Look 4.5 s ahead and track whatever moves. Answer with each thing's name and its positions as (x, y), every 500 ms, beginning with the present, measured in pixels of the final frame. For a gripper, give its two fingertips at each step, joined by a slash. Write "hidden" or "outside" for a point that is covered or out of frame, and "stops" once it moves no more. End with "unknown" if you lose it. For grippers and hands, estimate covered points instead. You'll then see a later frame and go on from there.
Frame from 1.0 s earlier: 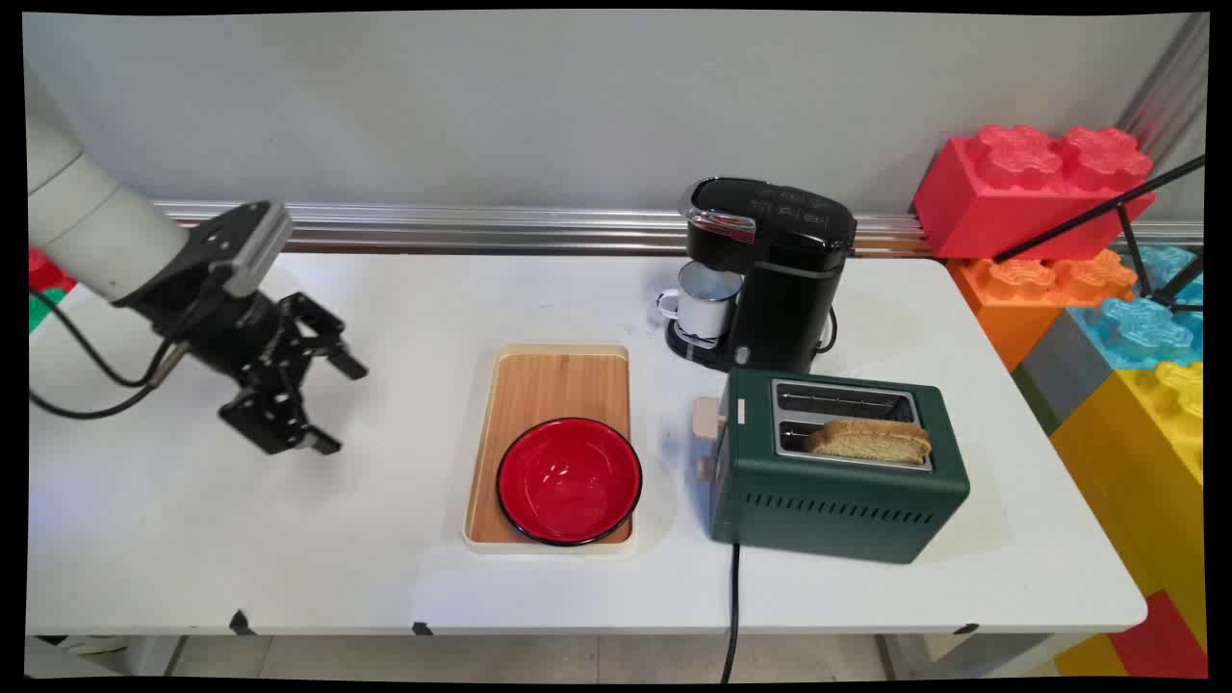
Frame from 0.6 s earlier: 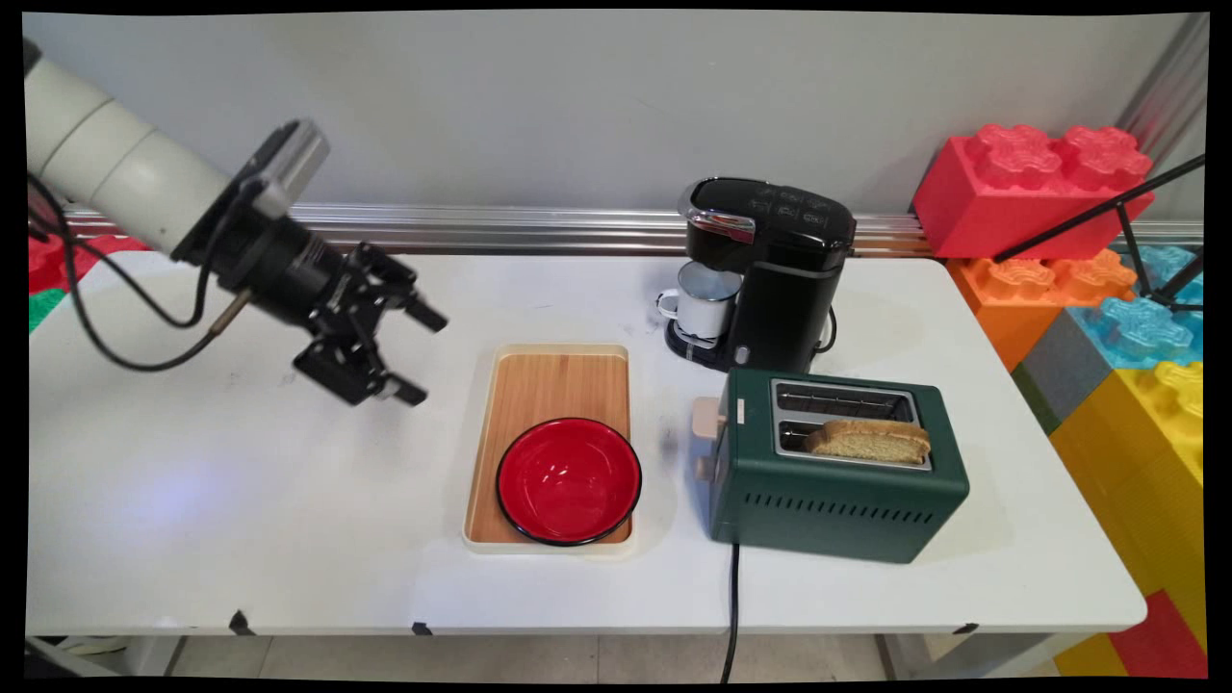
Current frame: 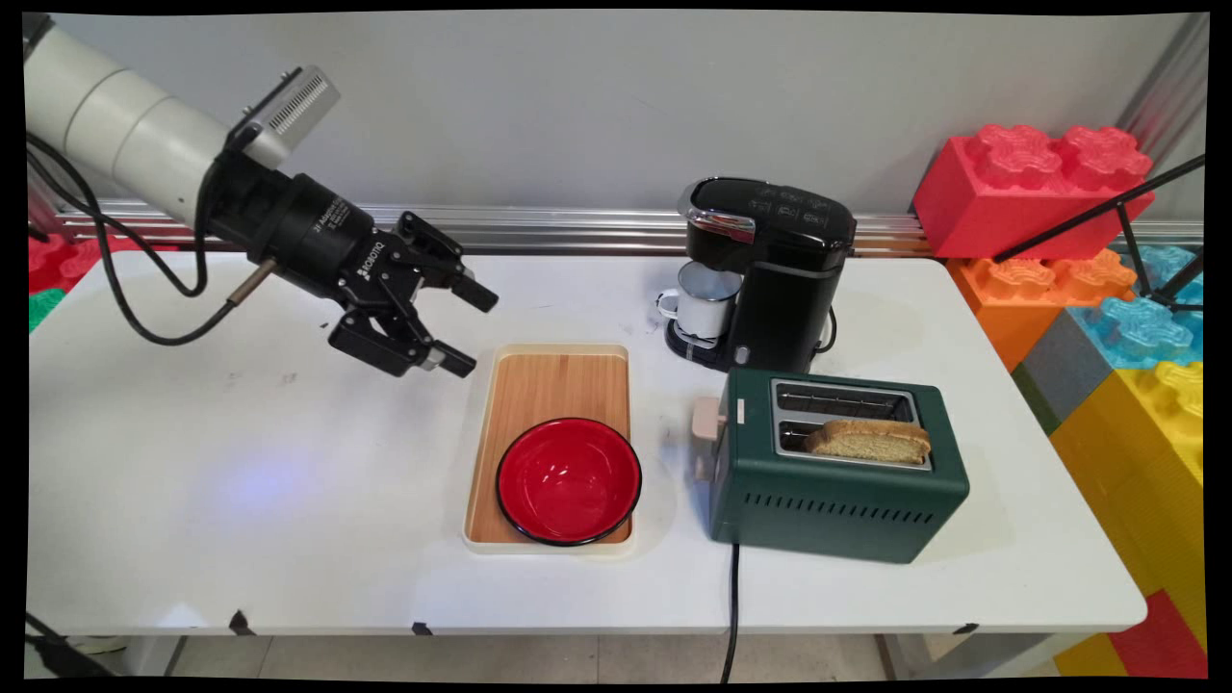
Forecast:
beige toaster lever: (706, 418) (706, 418) (706, 418) (706, 418) (706, 418) (706, 418) (705, 420) (703, 431) (701, 441) (699, 446)
black robot gripper: (491, 304)/(470, 368) (505, 337)/(499, 348) (543, 333)/(537, 345) (620, 352)/(614, 364) (678, 377)/(672, 389) (705, 395)/(700, 405) (716, 402)/(710, 414) (716, 412)/(710, 424) (713, 424)/(707, 435) (714, 427)/(708, 439)

